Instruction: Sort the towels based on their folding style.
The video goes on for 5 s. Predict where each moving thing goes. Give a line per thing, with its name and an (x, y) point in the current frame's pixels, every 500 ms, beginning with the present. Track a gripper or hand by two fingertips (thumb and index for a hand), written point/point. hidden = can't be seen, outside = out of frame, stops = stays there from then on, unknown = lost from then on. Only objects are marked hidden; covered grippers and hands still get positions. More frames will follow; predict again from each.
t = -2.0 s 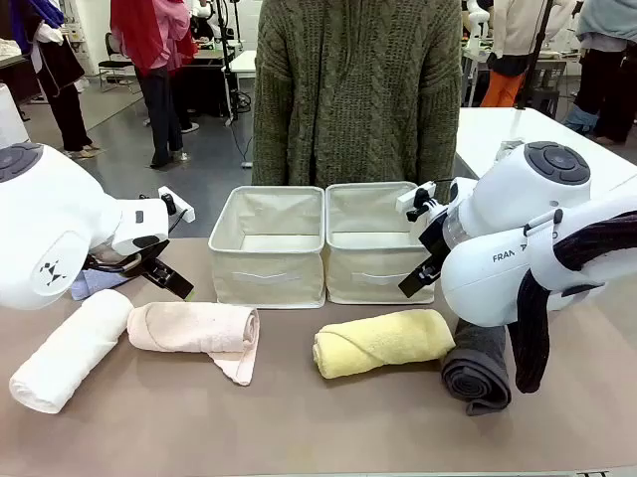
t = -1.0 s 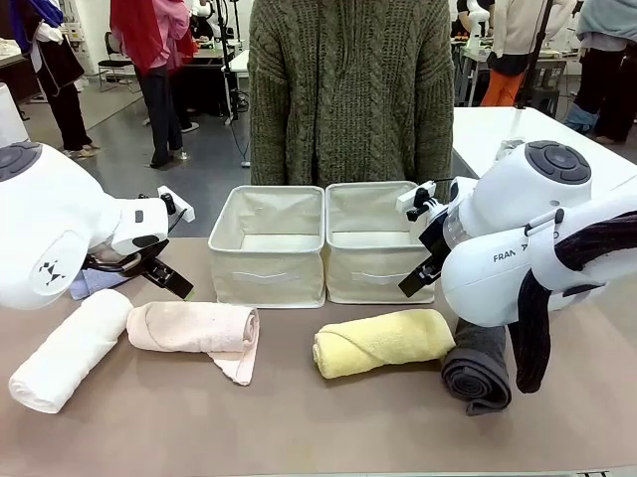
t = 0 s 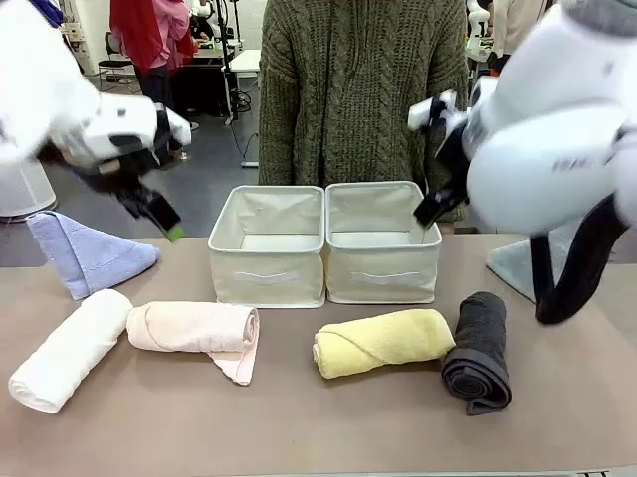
hand on the right: outside outside outside outside outside outside outside outside outside (456, 192)/(475, 211) (459, 245)/(493, 274)
robot's left gripper: (178, 236)/(145, 214) (177, 167)/(144, 145) (175, 172)/(141, 150) (139, 136)/(121, 130) (29, 106)/(39, 118) outside outside outside stops
robot's right gripper: (462, 198)/(422, 222) (481, 129)/(435, 151) (481, 132)/(435, 153) (514, 103)/(486, 102) (631, 98)/(635, 81) outside outside outside stops

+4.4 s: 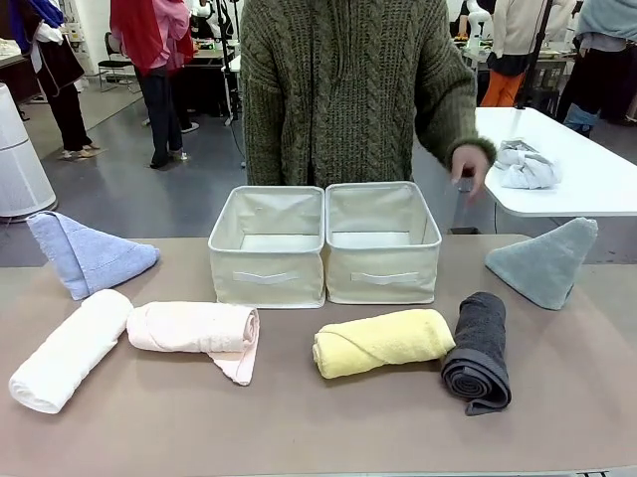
dark gray rolled towel: (478, 353) (478, 353) (478, 353) (481, 352) (487, 352) (487, 284) (471, 195) (409, 198) (371, 206) (370, 217) (371, 223)
hand on the right: (455, 182)/(472, 199) (459, 234)/(490, 261) (462, 287)/(507, 324) (464, 315)/(515, 350) (465, 326)/(516, 353) (470, 262)/(514, 290) (464, 172)/(495, 207) (403, 178)/(414, 212) (364, 190)/(361, 223) (358, 206)/(356, 237) (351, 211)/(346, 243)
robot's left gripper: outside outside outside outside outside (50, 214)/(23, 209) (32, 215)/(8, 214) (32, 215)/(9, 215) (38, 217)/(16, 203) (54, 233)/(31, 220) (62, 237)/(40, 225)

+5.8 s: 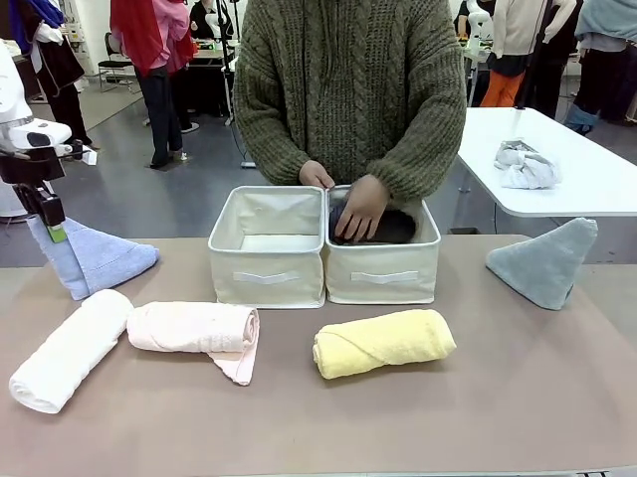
pink rolled towel: (196, 331) (196, 331) (196, 331) (196, 331) (196, 331) (196, 331) (196, 331) (195, 334) (193, 332) (195, 280) (252, 206)
lavender-blue triangle-folded towel: (88, 255) (88, 256) (53, 214) (24, 181) (29, 180) (48, 179) hidden hidden hidden hidden hidden
hand on the left: (332, 185)/(323, 192) outside outside outside (237, 136)/(229, 152) (202, 144)/(180, 169) (188, 254)/(171, 281) (202, 302)/(195, 341) (203, 308)/(196, 349) (201, 252)/(188, 295) (254, 175)/(240, 221)
hand on the right: (345, 202)/(336, 235) (426, 149)/(423, 160) outside outside (438, 230)/(441, 241) (438, 227)/(441, 238) (434, 219)/(437, 230) (430, 212)/(432, 222) (428, 210)/(430, 220) (430, 210)/(433, 222) (425, 172)/(423, 189)
robot's left gripper: (58, 241)/(56, 240) (58, 242)/(55, 240) (27, 215)/(25, 214) outside outside outside outside outside outside outside outside

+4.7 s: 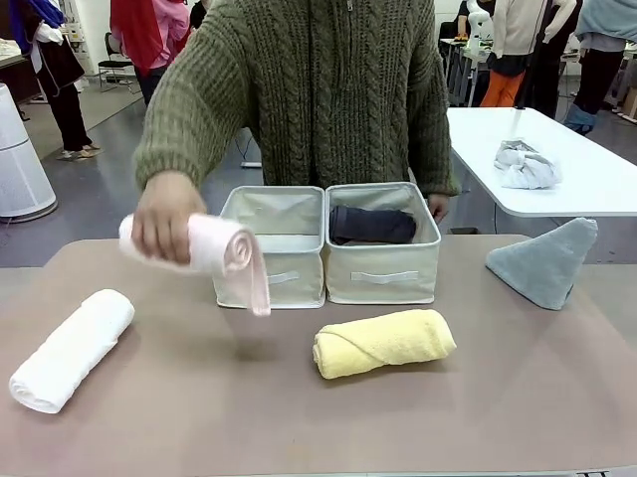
pink rolled towel: (197, 247) (288, 178) (371, 157) (378, 185) (379, 203) (378, 217) (377, 232) (375, 238) stops
lavender-blue triangle-folded towel: hidden (2, 199) (35, 175) (57, 179) (55, 176) (76, 149) (156, 141) (194, 143) (218, 168) (249, 199) (252, 226)
hand on the left: (202, 217)/(183, 262) (289, 148)/(278, 193) (369, 134)/(377, 169) (402, 188)/(397, 208) (411, 203)/(403, 219) (410, 214)/(398, 230) (410, 236)/(396, 245) (404, 242)/(389, 252) (413, 224)/(400, 250) (403, 208)/(391, 235) (356, 142)/(353, 165)
hand on the right: (432, 210)/(435, 224) (420, 147)/(414, 165) (428, 149)/(422, 171) (432, 185)/(414, 202) (452, 179)/(440, 198) (422, 183)/(431, 199) (413, 190)/(424, 200) (413, 191)/(423, 200) (415, 189)/(423, 199) (424, 180)/(422, 194) outside
robot's left gripper: outside outside outside (27, 137)/(30, 135) (24, 134)/(28, 131) (34, 114)/(38, 111) (119, 91)/(122, 87) (159, 104)/(161, 101) (195, 134)/(198, 130) (219, 161)/(222, 157) (227, 193)/(229, 189)

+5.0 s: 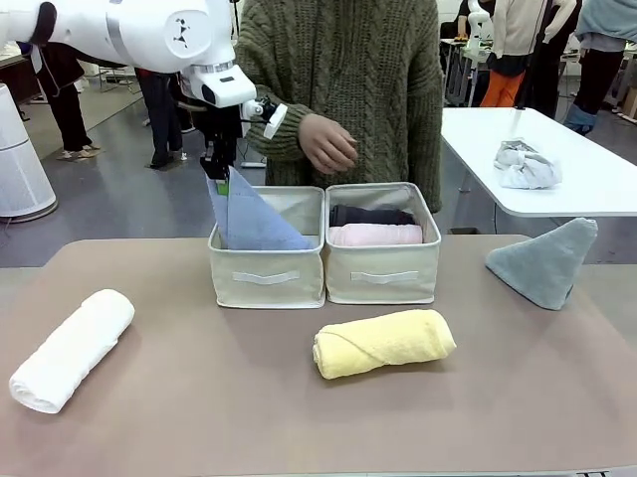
lavender-blue triangle-folded towel: (252, 226) (248, 241) (250, 250) stops
hand on the left: (356, 142)/(353, 165) (303, 152)/(304, 164) (293, 157)/(292, 177) (312, 184)/(303, 189) outside outside outside outside outside outside outside
hand on the right: outside outside outside (448, 233)/(459, 240) (447, 193)/(456, 203) (446, 154)/(453, 167) (430, 165)/(437, 187) (389, 252)/(402, 290) (385, 287)/(395, 327) (389, 308)/(394, 347) (394, 317)/(398, 355)
robot's left gripper: (227, 193)/(229, 189) (228, 217)/(231, 212) (235, 236)/(238, 232) (230, 243)/(243, 222) (230, 243)/(243, 222) (229, 237)/(243, 213) (127, 146)/(145, 127) (12, 141)/(29, 125) (14, 142)/(30, 125) (2, 128)/(24, 108) outside

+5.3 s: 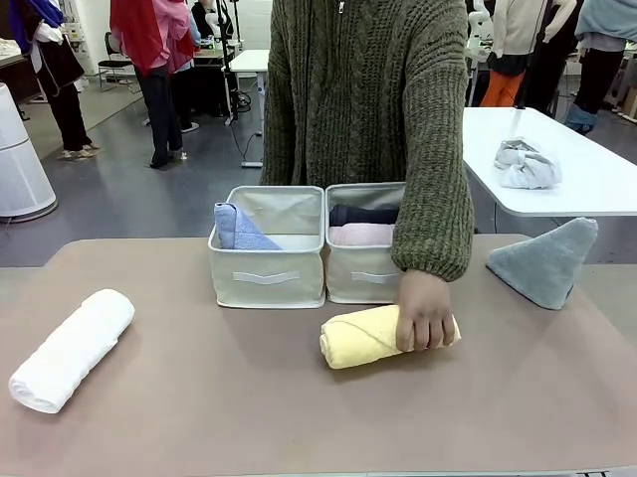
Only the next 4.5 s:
yellow rolled towel: (388, 334) (390, 314) (393, 242) (400, 164) (388, 183) (382, 203) (382, 225) (381, 242) (380, 254) (380, 257)
hand on the left: outside outside outside (306, 185)/(298, 195) (319, 181)/(311, 192) (328, 181)/(320, 191) (332, 186)/(324, 193) stops
hand on the right: (398, 311)/(403, 350) (402, 288)/(408, 330) (407, 215)/(410, 259) (417, 141)/(409, 181) (403, 163)/(393, 198) (394, 186)/(385, 217) (392, 209)/(386, 239) (388, 226)/(386, 253) (386, 240)/(387, 265) (385, 244)/(386, 269)
robot's right gripper: outside outside outside outside (595, 179)/(571, 194) outside outside (618, 192)/(604, 217) (618, 210)/(598, 233) (601, 221)/(581, 239)

